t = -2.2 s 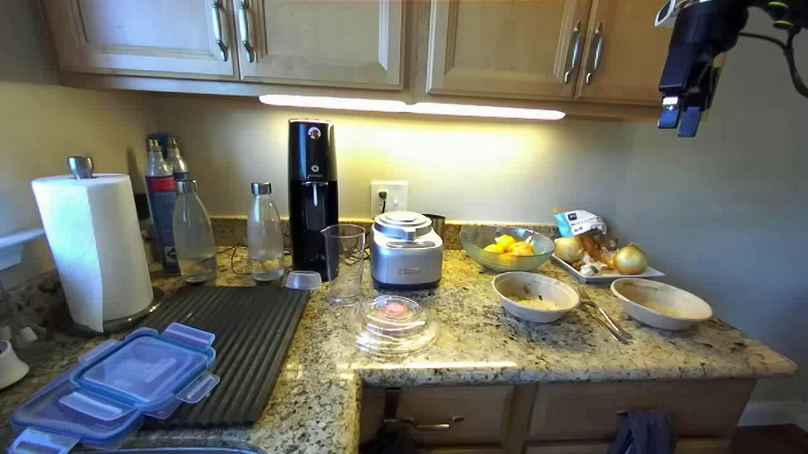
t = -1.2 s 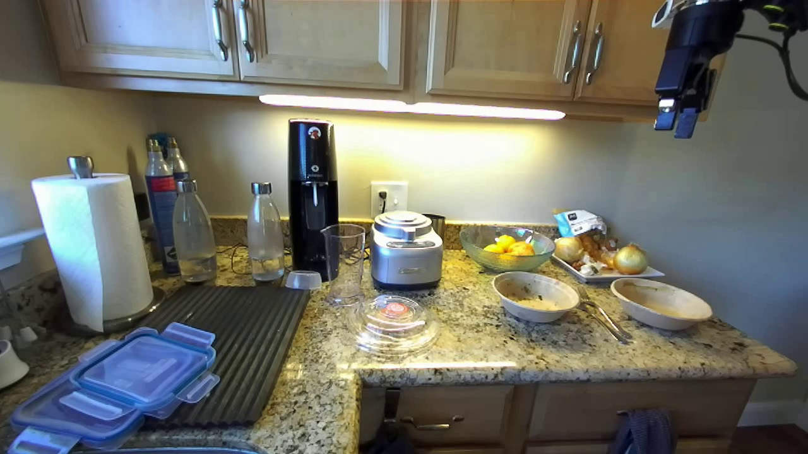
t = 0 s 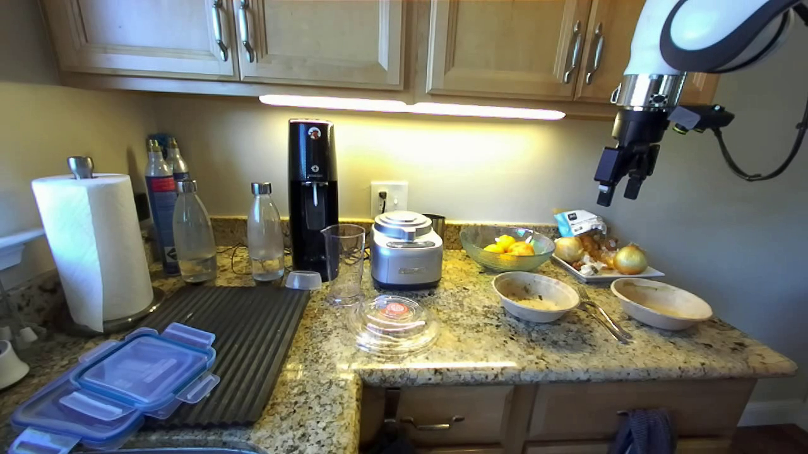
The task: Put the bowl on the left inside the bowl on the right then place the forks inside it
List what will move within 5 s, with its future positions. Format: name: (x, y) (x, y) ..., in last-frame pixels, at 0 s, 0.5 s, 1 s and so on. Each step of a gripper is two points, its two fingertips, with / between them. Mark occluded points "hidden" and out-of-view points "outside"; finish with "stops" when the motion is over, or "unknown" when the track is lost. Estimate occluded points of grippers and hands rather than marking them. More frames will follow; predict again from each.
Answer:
gripper: (628, 198)/(604, 205) (628, 198)/(604, 205) (635, 205)/(611, 214) (644, 232)/(621, 245) (645, 258)/(621, 273) (642, 259)/(618, 274) (641, 281)/(610, 285) (625, 278)/(593, 279) (606, 279)/(574, 281) (599, 286)/(566, 286) (595, 302)/(561, 299)

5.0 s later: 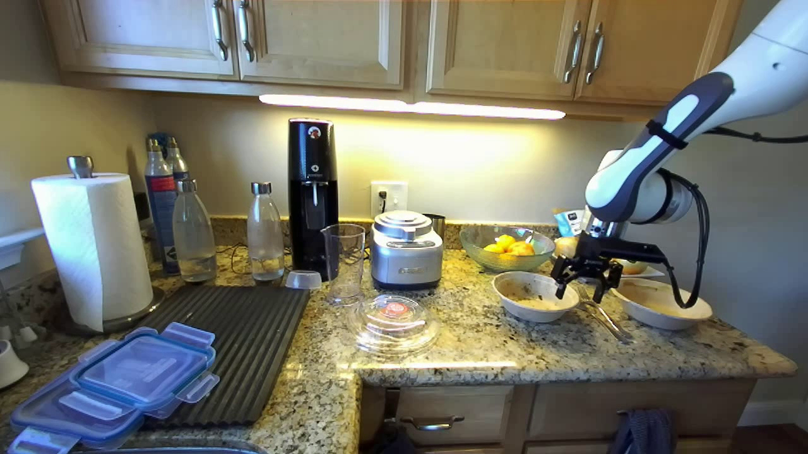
white bowl with food scraps: (535, 296) (535, 294) (535, 291) (539, 288) (555, 283) (561, 281) (566, 280) (590, 274) (621, 266) (647, 259) (659, 265)
gripper: (595, 302)/(561, 299) (584, 312)/(559, 307) (570, 308)/(562, 306) (575, 295)/(573, 295) (590, 295)/(587, 294) (601, 294)/(599, 293) (601, 294)/(599, 293) (622, 279)/(620, 278) (660, 282)/(658, 281) (690, 271)/(687, 270) (702, 281)/(699, 280)

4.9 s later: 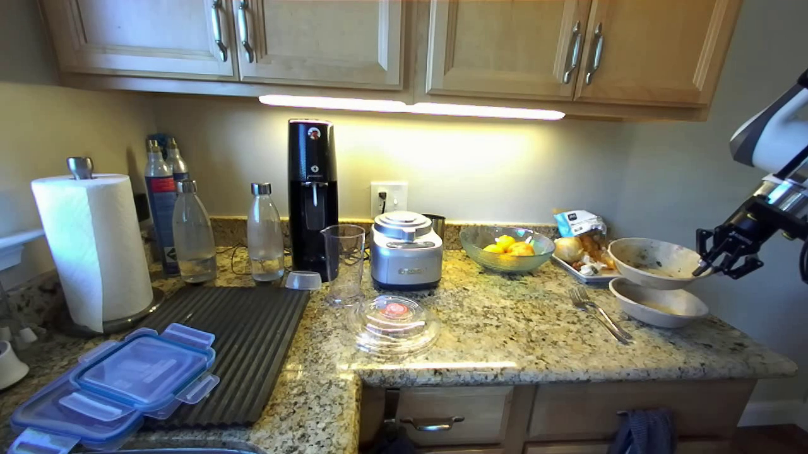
white bowl with food scraps: (659, 264) (659, 273) (660, 283) (660, 292) (658, 295) stops
gripper: (701, 279)/(698, 277) (706, 292)/(703, 291) (708, 301)/(705, 299) (704, 308)/(701, 306) (716, 297)/(693, 284) (720, 276)/(680, 260) (680, 257)/(645, 247) (640, 258)/(608, 250) (625, 282)/(595, 278) (614, 302)/(585, 304) (605, 302)/(576, 304)

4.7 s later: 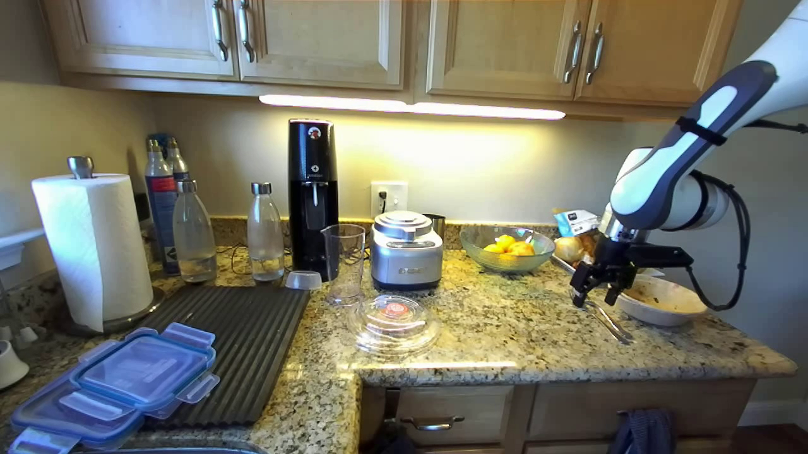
metal fork: (597, 315) (597, 315) (597, 315) (597, 315) (596, 316) (592, 316) (589, 317) (589, 309) (592, 294) (605, 279) (633, 272)
gripper: (608, 304)/(579, 306) (604, 303)/(576, 306) (598, 310)/(570, 313) (600, 314)/(572, 317) (601, 316)/(575, 319) (596, 319)/(579, 321) (592, 319)/(589, 319) (582, 321)/(580, 321) (582, 302)/(580, 302) (602, 279)/(599, 279) (635, 272)/(633, 272)

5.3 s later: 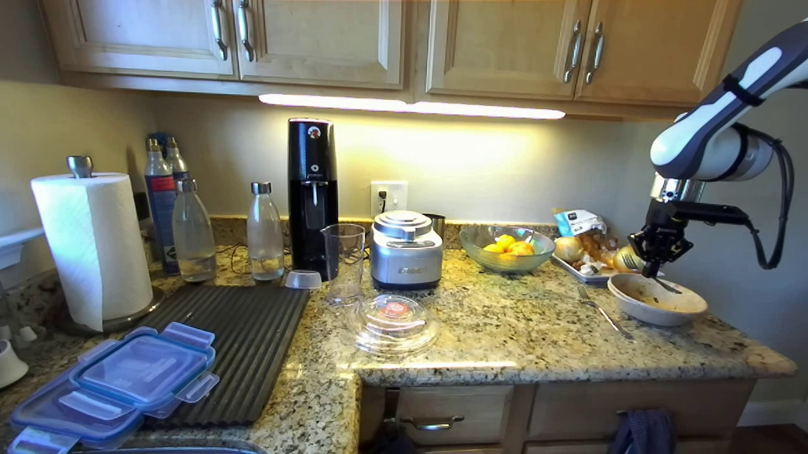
metal fork: (649, 274) (662, 289) (656, 300) stops
gripper: (651, 277)/(648, 277) (666, 292)/(663, 292) (656, 301)/(653, 301) (653, 294)/(641, 294) (660, 282)/(630, 284) (657, 284)/(619, 286) (622, 280)/(587, 283) (611, 293)/(578, 298) (611, 308)/(578, 315) (612, 307)/(582, 316) (617, 305)/(587, 315)

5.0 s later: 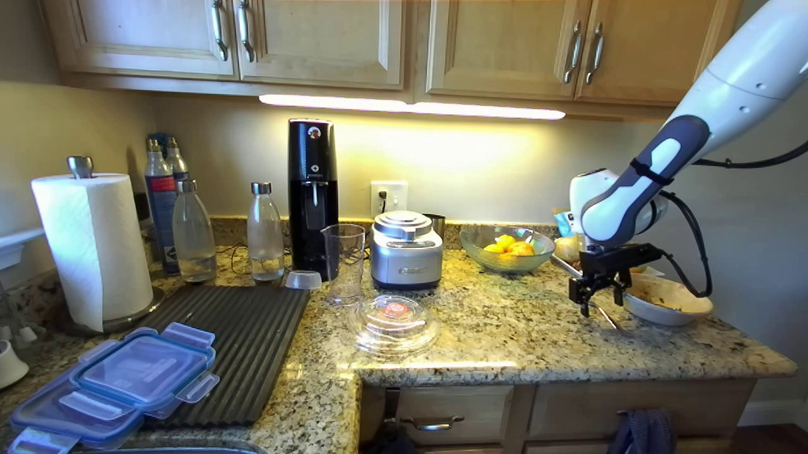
metal fork: (603, 313) (603, 313) (603, 313) (603, 313) (603, 313) (598, 312) (586, 311) (575, 311) stops
gripper: (617, 305)/(587, 315) (614, 305)/(585, 315) (613, 306)/(583, 316) (611, 309)/(578, 315) (609, 312)/(575, 314) (599, 314)/(566, 313) (585, 314)/(553, 312) (578, 314)/(546, 312) (578, 314)/(561, 312) (573, 311)/(570, 311) (571, 309)/(568, 309)

